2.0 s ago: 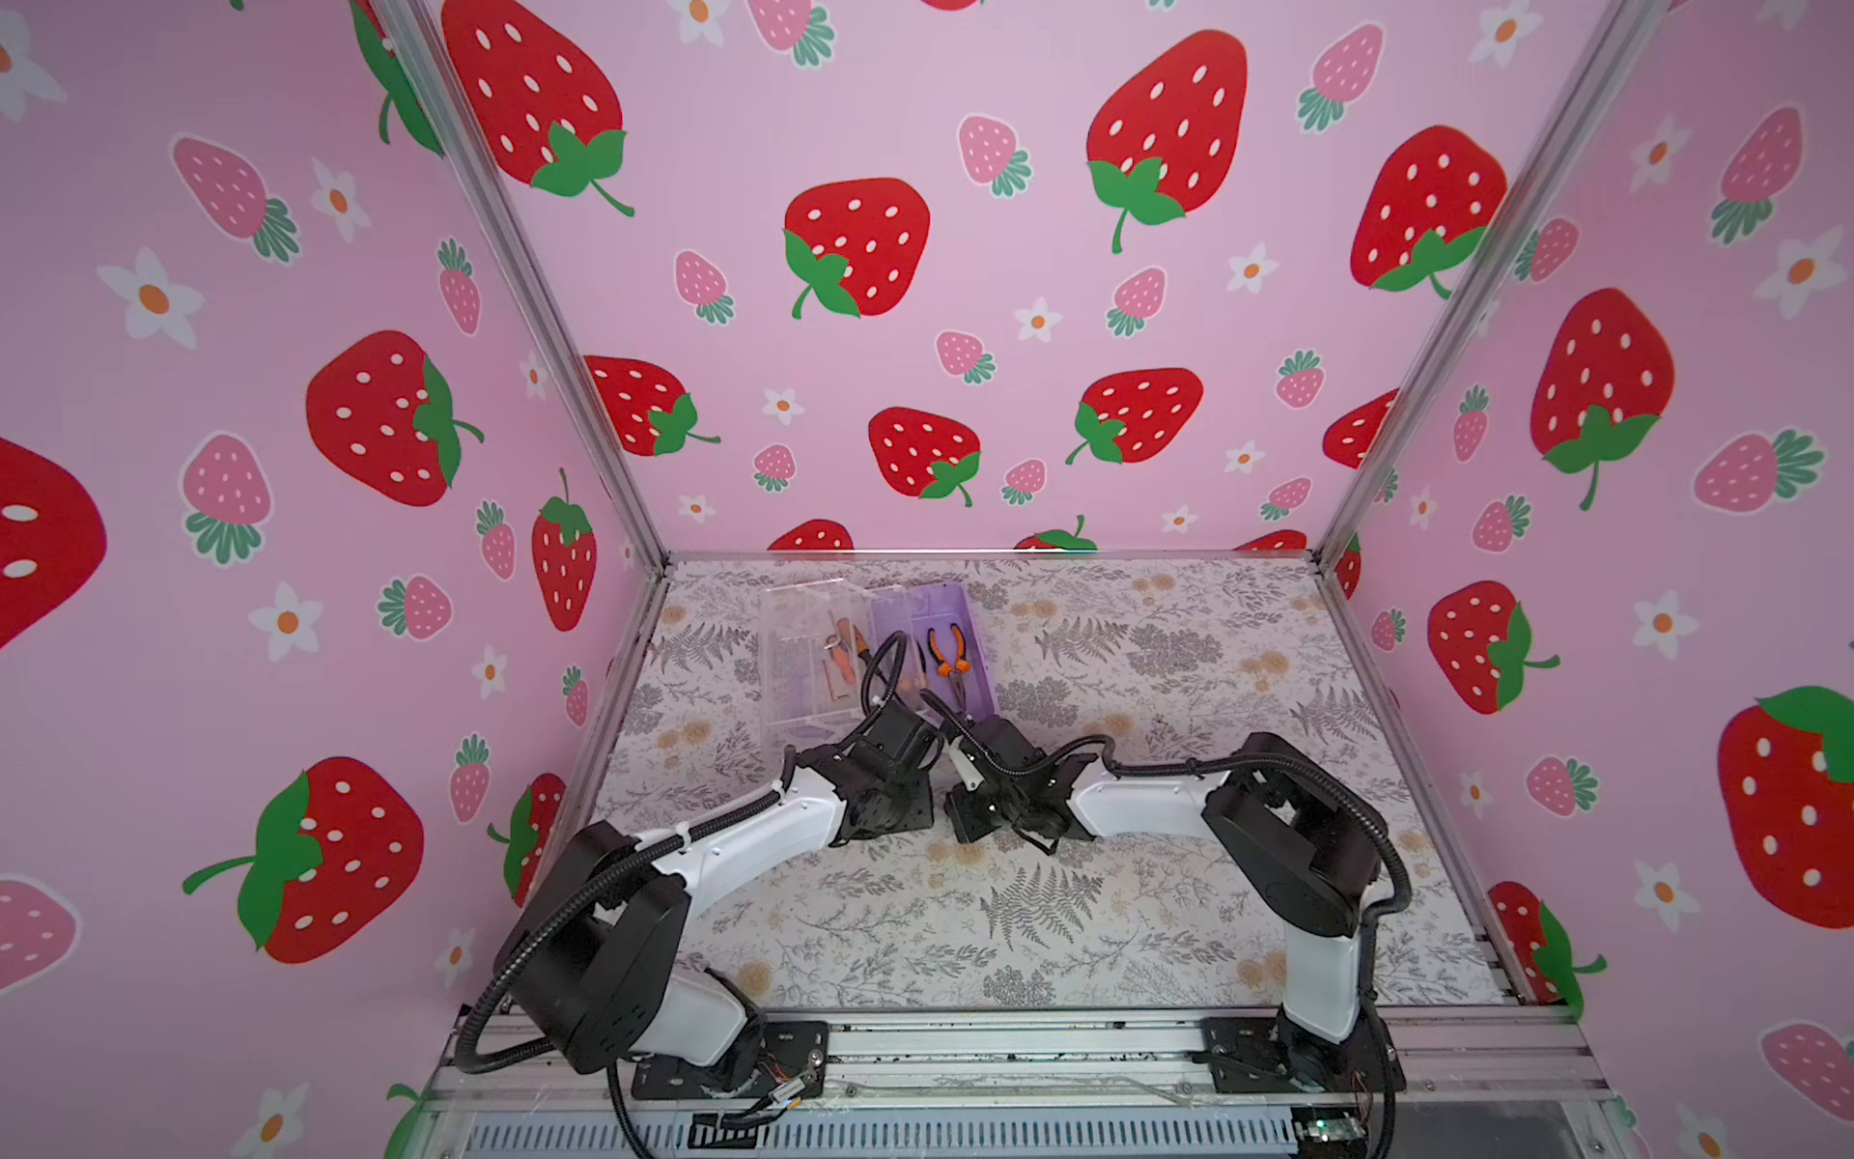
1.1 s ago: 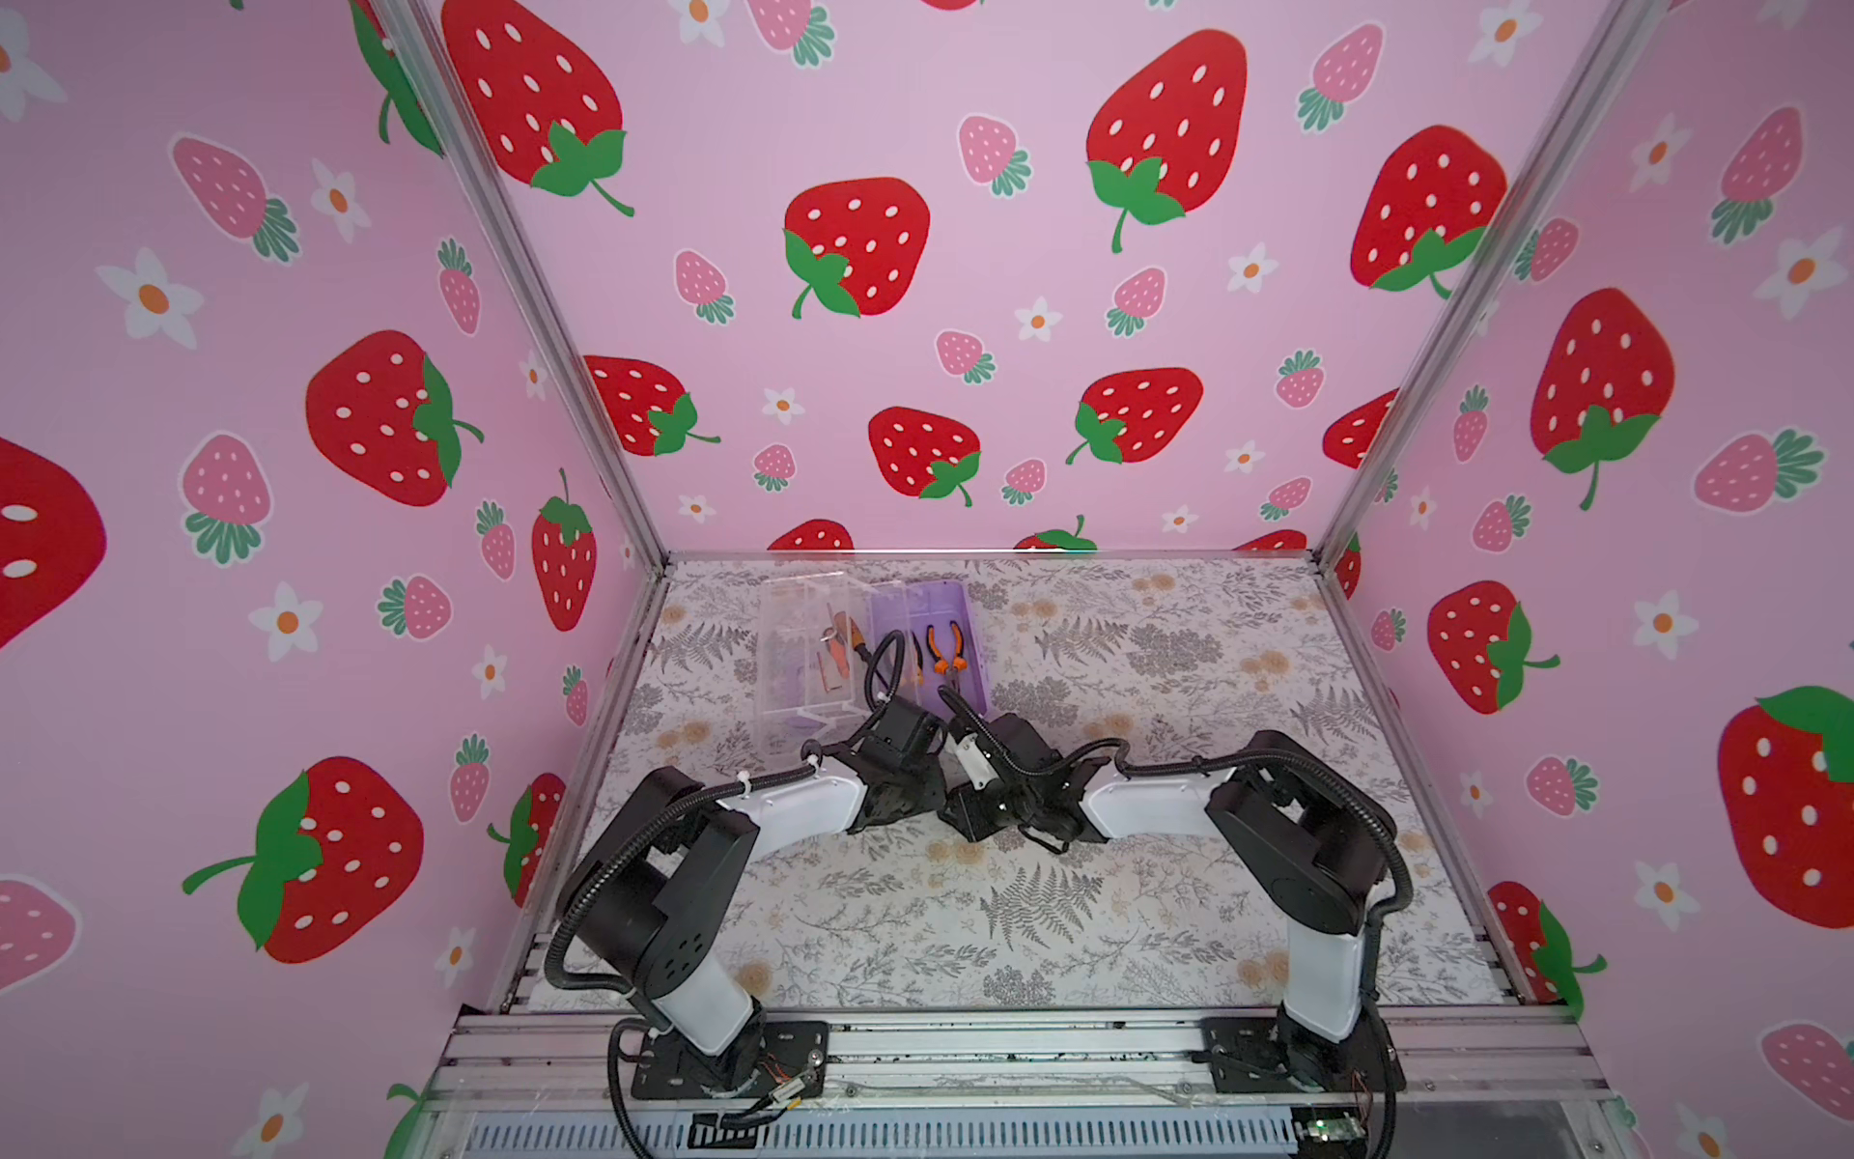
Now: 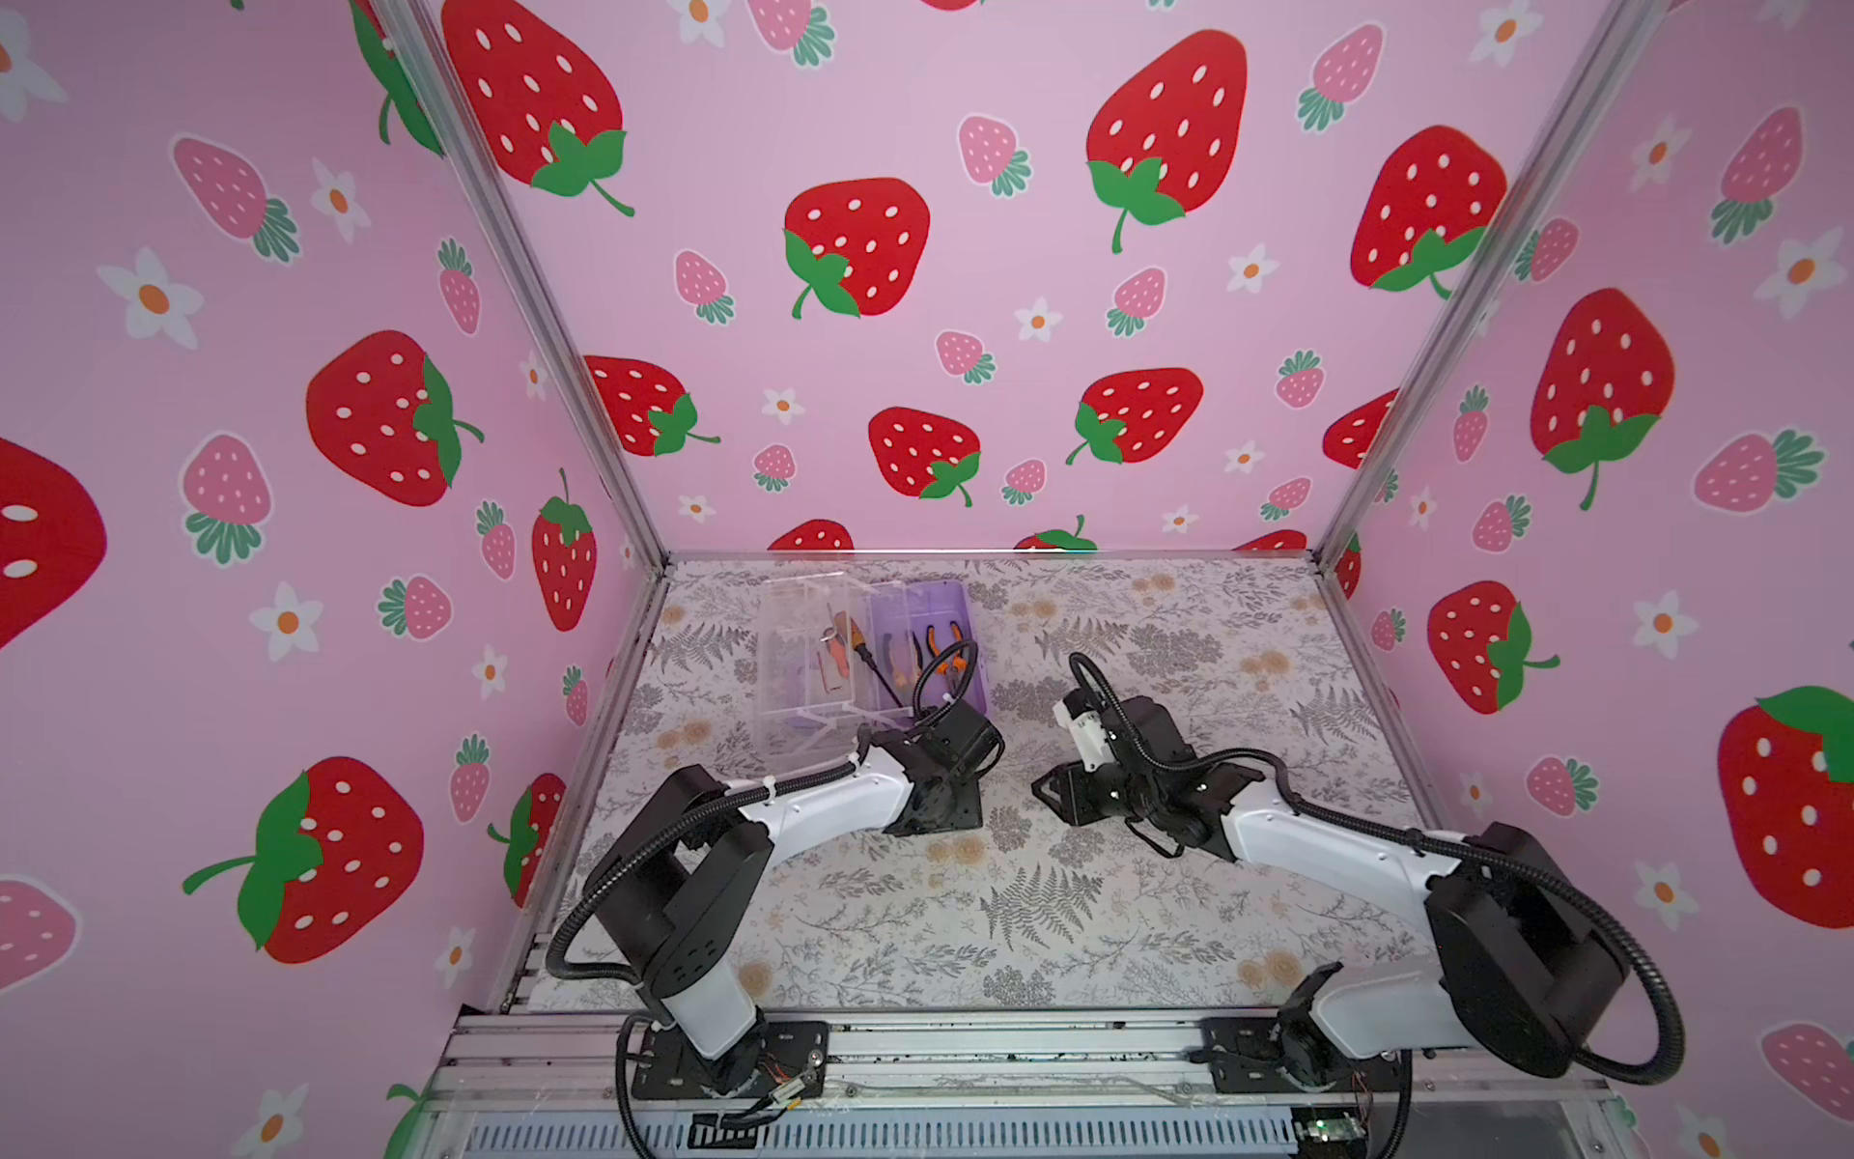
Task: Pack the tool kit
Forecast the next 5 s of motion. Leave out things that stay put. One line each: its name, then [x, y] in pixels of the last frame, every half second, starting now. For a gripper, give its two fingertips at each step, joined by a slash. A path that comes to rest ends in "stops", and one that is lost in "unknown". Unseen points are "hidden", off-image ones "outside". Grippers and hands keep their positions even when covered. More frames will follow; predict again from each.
robot's left gripper: [922, 813]/[967, 808] [936, 814]/[968, 811] [947, 800]/[958, 800] [942, 781]/[944, 781] [838, 675]/[840, 675] [827, 638]/[828, 638] [839, 614]/[841, 614] [839, 600]/[843, 599] [822, 607]/[846, 602] [929, 636]/[958, 636] [953, 683]/[983, 685]
robot's right gripper: [1034, 790]/[1050, 787] [1059, 791]/[1076, 789] [1067, 792]/[1083, 790] [1067, 794]/[1084, 792] [1068, 795]/[1085, 794] [1060, 792]/[1077, 791] [1062, 792]/[1079, 791] [1060, 795]/[1076, 795] [1066, 780]/[1084, 780] [1185, 806]/[1229, 816] [1226, 818]/[1264, 836]

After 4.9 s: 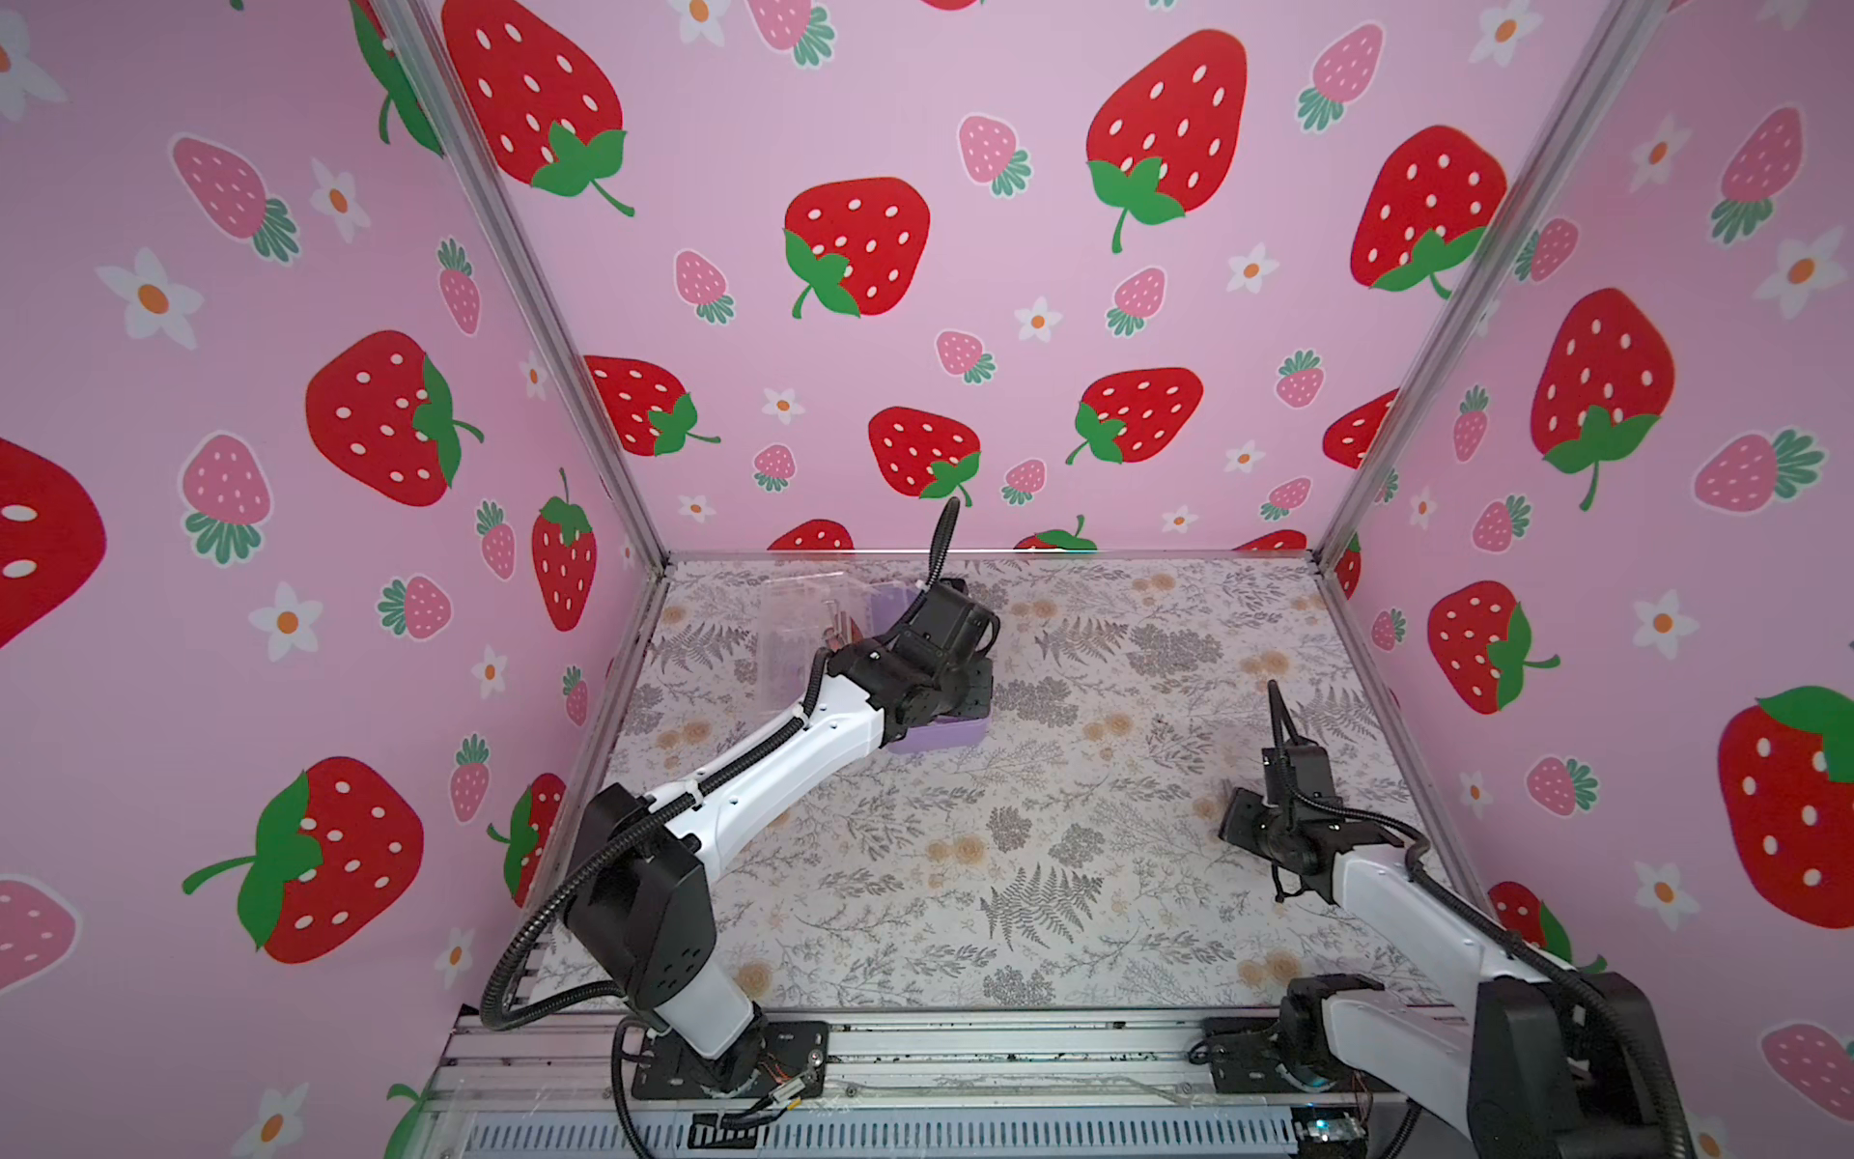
small thin metal bit: hidden hidden [1156, 774] [1110, 739] [1101, 727] [1101, 727] [1096, 730] [1093, 730] [1066, 730] hidden hidden
robot's left gripper: [952, 679]/[981, 681] [958, 687]/[987, 689] [966, 693]/[996, 694] [985, 699]/[1023, 699] [1040, 716]/[1078, 716] [1081, 736]/[1107, 737] [1091, 723]/[1119, 723] [1109, 719]/[1114, 719] [1062, 698]/[1067, 698] [835, 603]/[840, 602] [776, 629]/[782, 629]
robot's right gripper: [1230, 813]/[1271, 833] [1208, 795]/[1220, 800] [1158, 789]/[1161, 790] [1112, 750]/[1115, 750] [1102, 743]/[1104, 742] [1099, 743]/[1101, 742] stops

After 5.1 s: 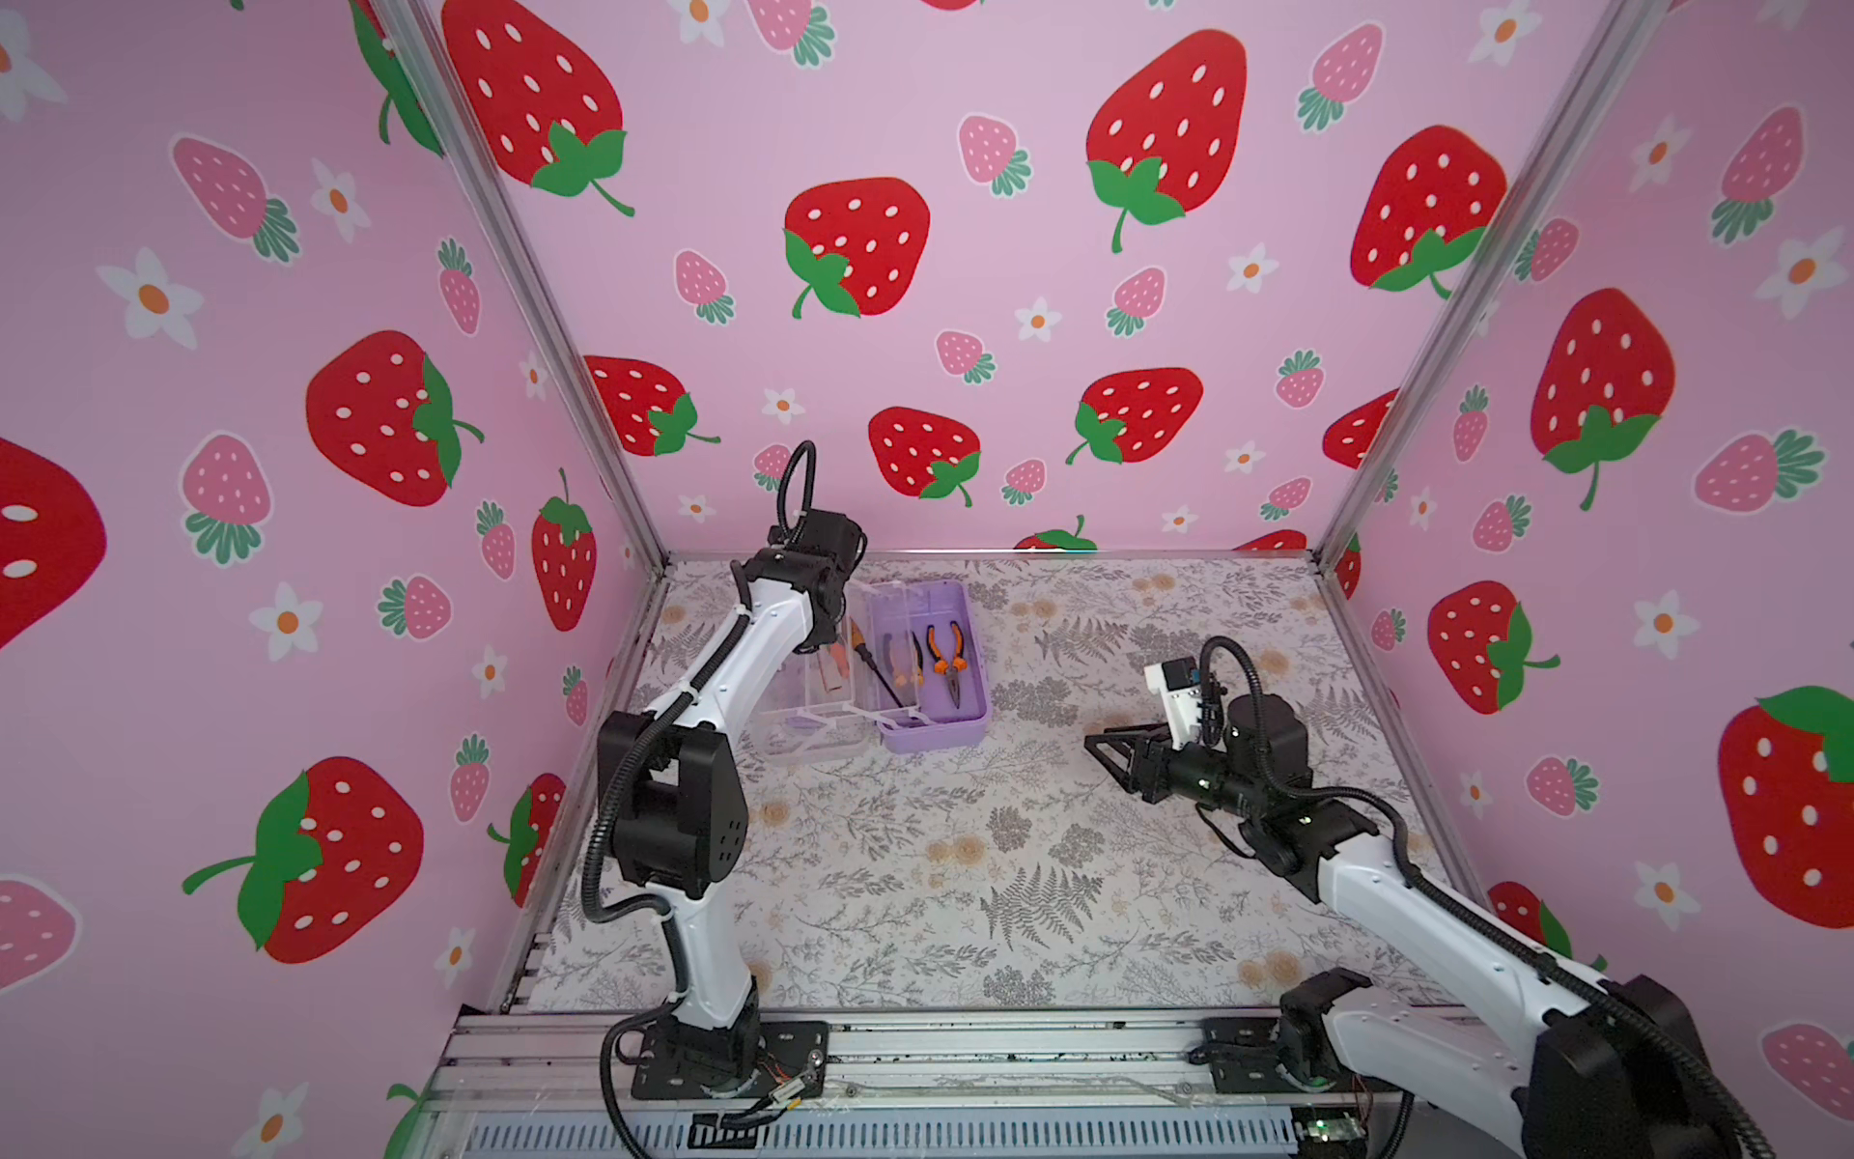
purple toolbox with clear lid: [872, 661] [872, 661] [872, 661] [872, 661] [872, 661] [873, 661] [879, 659] [891, 658] [910, 655] [917, 657] [920, 669]
robot's left gripper: [772, 632]/[777, 631] [763, 638]/[798, 634] [756, 671]/[764, 667] [739, 782]/[769, 750] [754, 787]/[784, 753] [766, 763]/[787, 739] [763, 750]/[765, 749] [770, 704]/[772, 703] [839, 667]/[842, 667] [914, 664]/[919, 665] [1003, 636]/[1017, 635]
robot's right gripper: [1087, 741]/[1103, 737] [1087, 743]/[1103, 739] [1053, 719]/[1070, 718] [1002, 681]/[1026, 681] [960, 682]/[1009, 677] [961, 680]/[996, 676] stops

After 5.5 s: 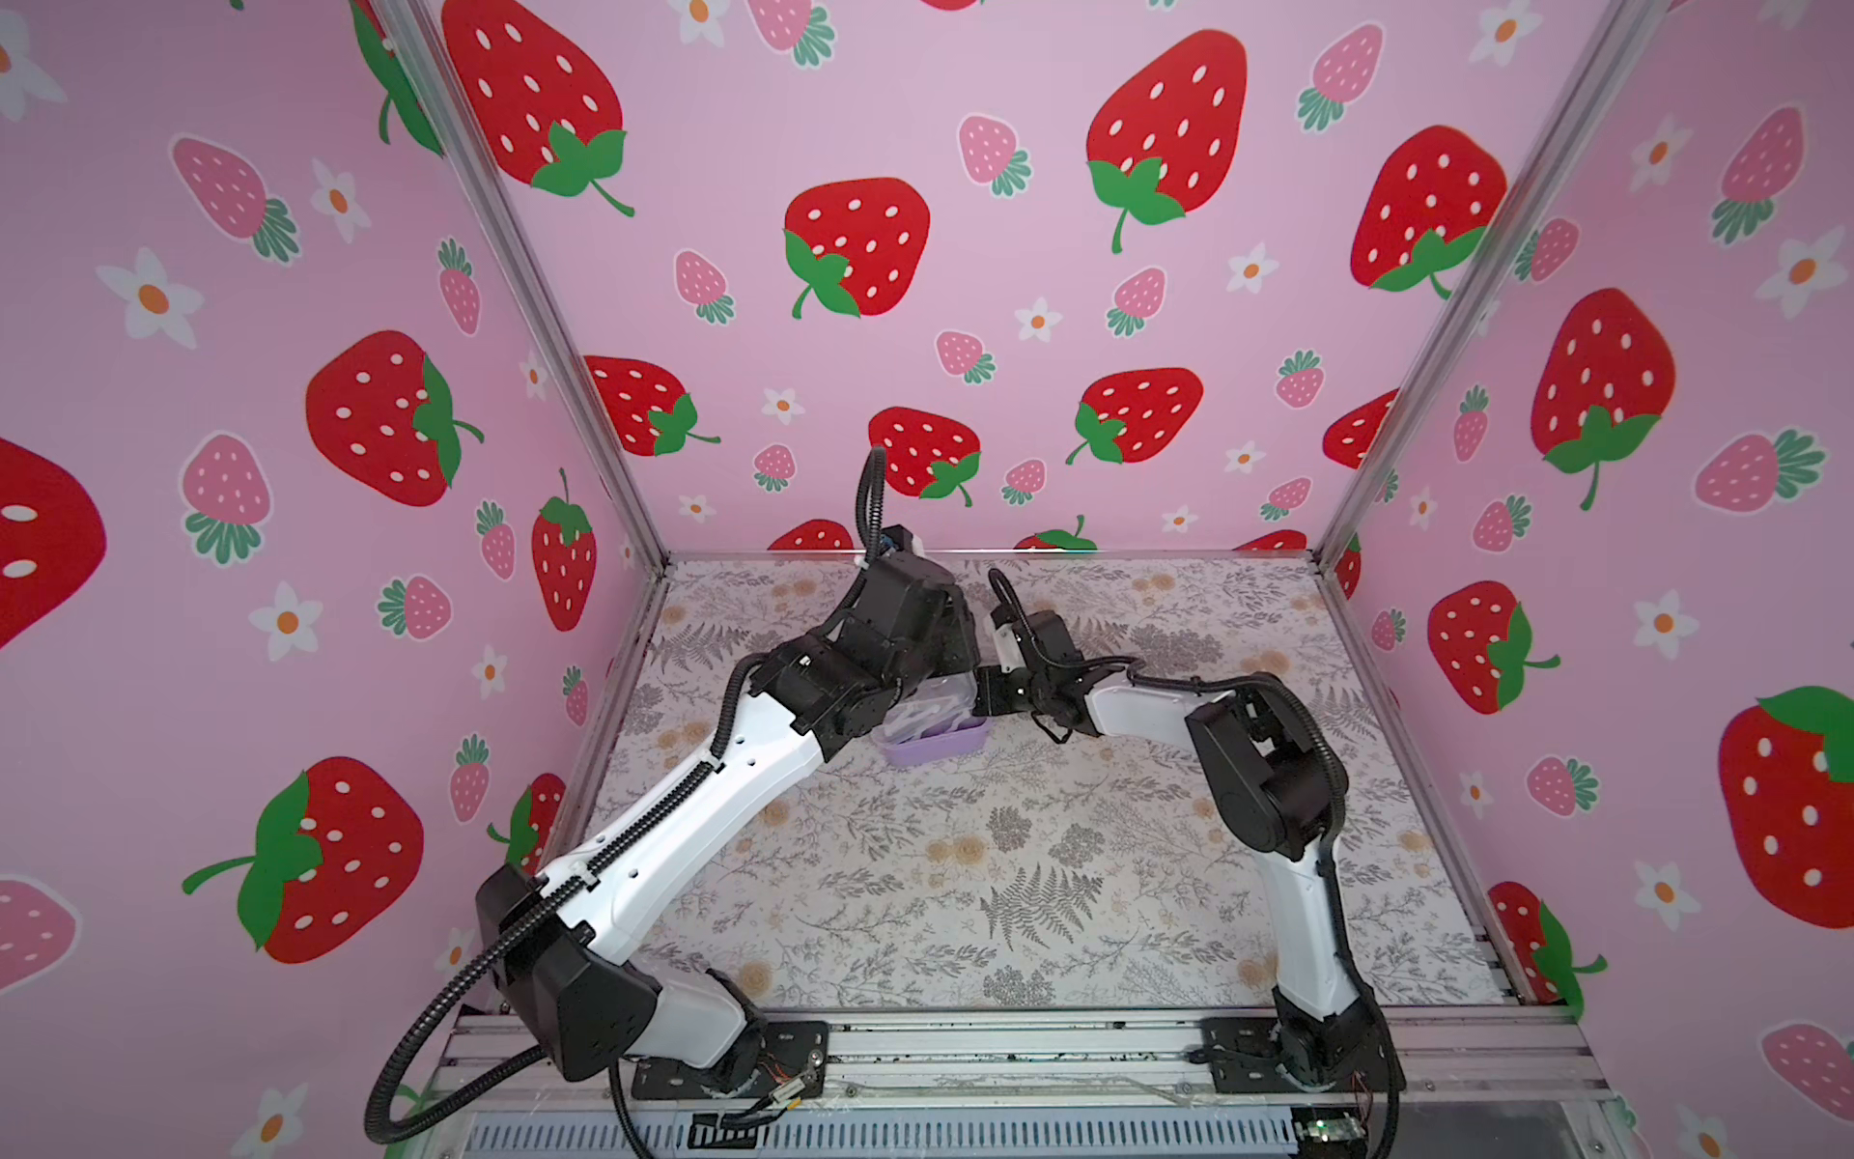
robot's left gripper: [926, 626]/[971, 617] [844, 667]/[888, 649] [848, 692]/[889, 674] [863, 679]/[902, 663] [878, 677]/[916, 664] [888, 674]/[927, 663] [886, 666]/[925, 656] [858, 656]/[910, 644] [833, 616]/[897, 598] [865, 629]/[931, 628] [873, 628]/[936, 631]
robot's right gripper: [953, 690]/[987, 688] [970, 657]/[1004, 657] [1009, 654]/[1042, 664] [1011, 671]/[1031, 705] [983, 664]/[994, 711] [984, 642]/[981, 695] [974, 612]/[969, 662] [969, 668]/[972, 716] [960, 678]/[962, 727] [949, 641]/[951, 694] [954, 621]/[952, 674]

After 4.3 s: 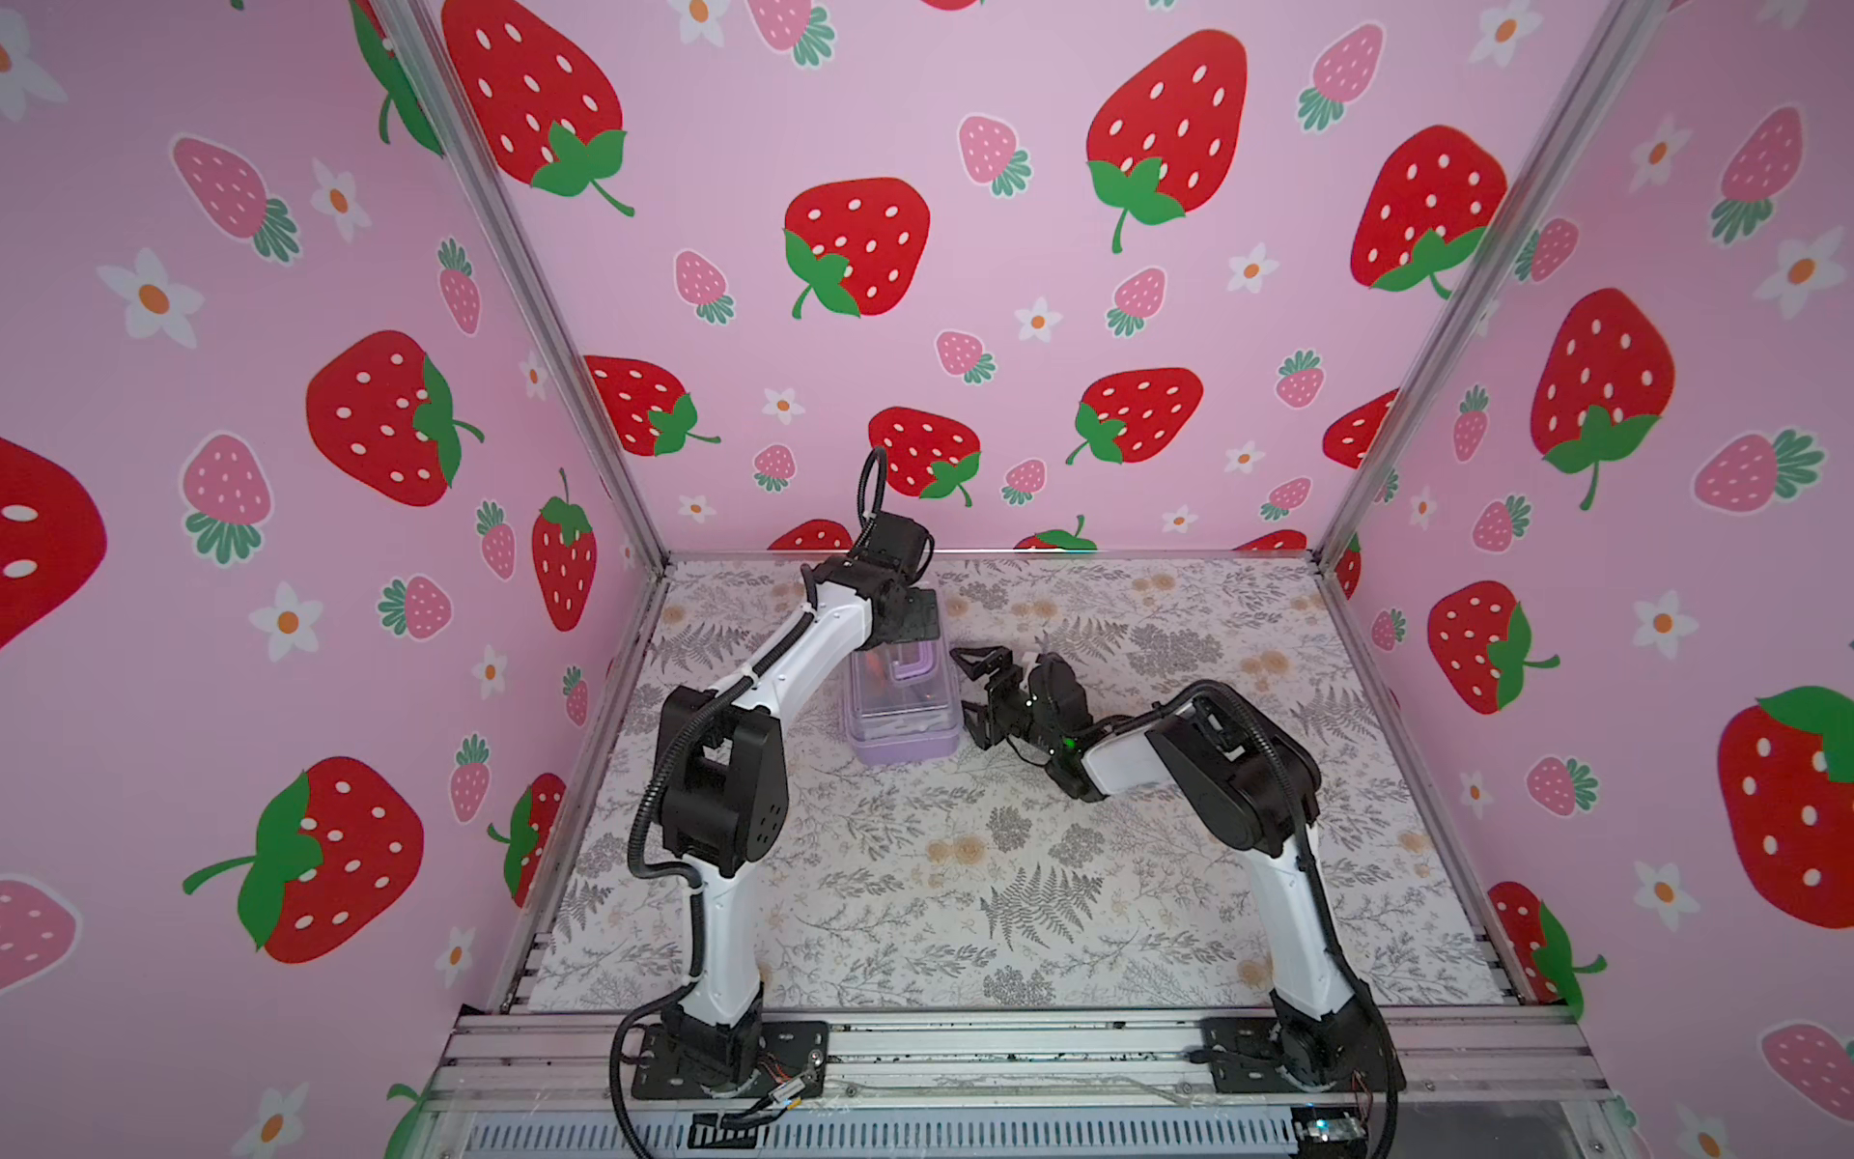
purple toolbox with clear lid: [901, 678] [904, 675] [910, 666] [914, 664] [916, 664] [916, 664] [908, 668] [890, 681] [870, 686] stops
robot's left gripper: [856, 629]/[921, 623] [870, 629]/[933, 632] [876, 628]/[939, 630] [876, 631]/[938, 633] [879, 634]/[940, 636] [880, 636]/[940, 638] [876, 640]/[938, 642] [867, 646]/[933, 645] [767, 676]/[814, 656] [790, 652]/[844, 624] [812, 637]/[863, 613]
robot's right gripper: [952, 653]/[954, 705] [948, 630]/[948, 684] [971, 598]/[962, 644] [963, 587]/[959, 625] [954, 594]/[952, 615] [955, 614]/[955, 628] [945, 612]/[945, 628] [935, 619]/[935, 636] [912, 638]/[913, 654] [915, 647]/[915, 663] [914, 669]/[914, 685]

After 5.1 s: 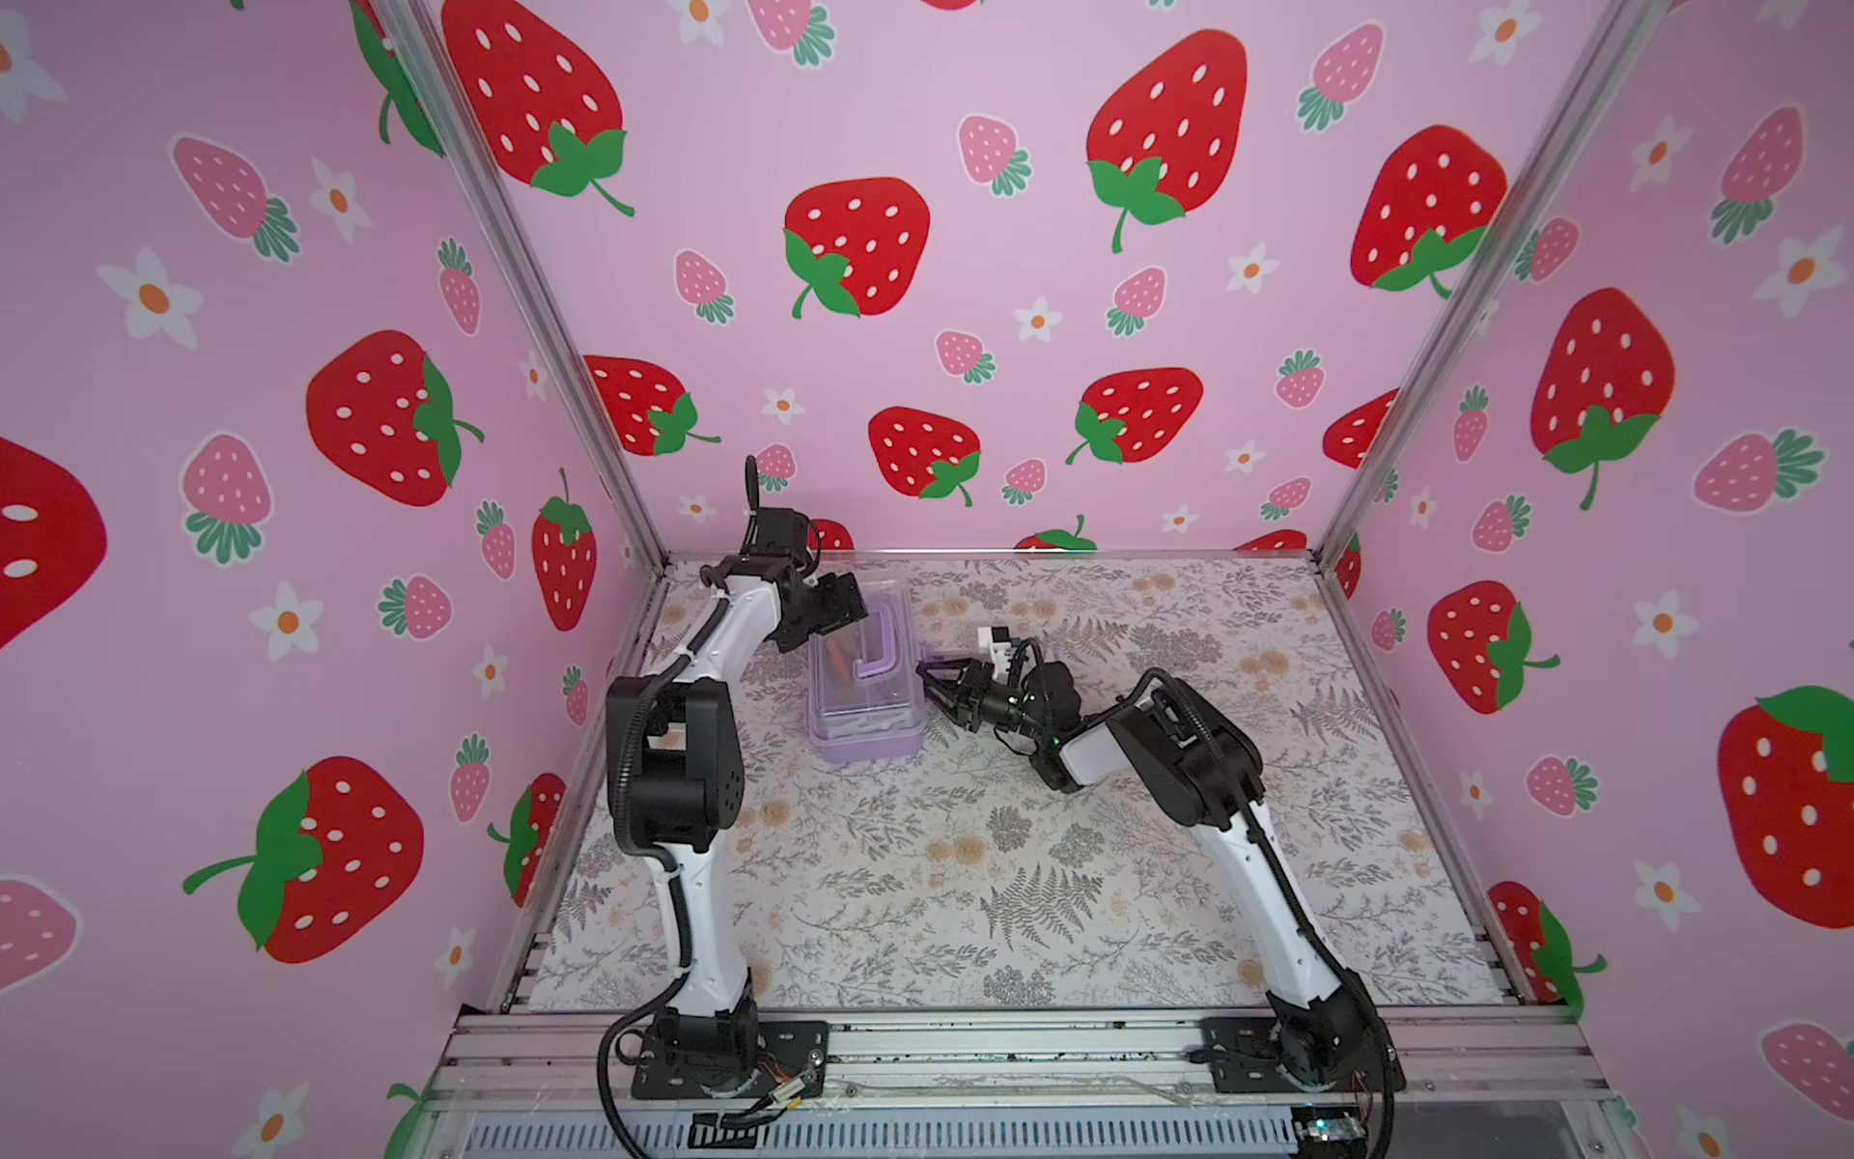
purple toolbox with clear lid: [863, 672] [875, 669] [888, 687] [892, 695] [901, 698] [911, 700] [919, 698] [926, 693] stops
robot's left gripper: [816, 634]/[866, 611] [833, 626]/[882, 609] [851, 636]/[900, 623] [842, 653]/[894, 637] [855, 667]/[908, 650] [857, 666]/[910, 650] [870, 659]/[922, 644] stops
robot's right gripper: [915, 670]/[916, 687] [930, 677]/[930, 717] [946, 657]/[940, 710] [949, 661]/[942, 715] [963, 637]/[953, 690] [960, 633]/[959, 683] [947, 632]/[965, 673] [953, 637]/[978, 675] [974, 622]/[993, 659] [981, 642]/[990, 677] [991, 655]/[996, 680]

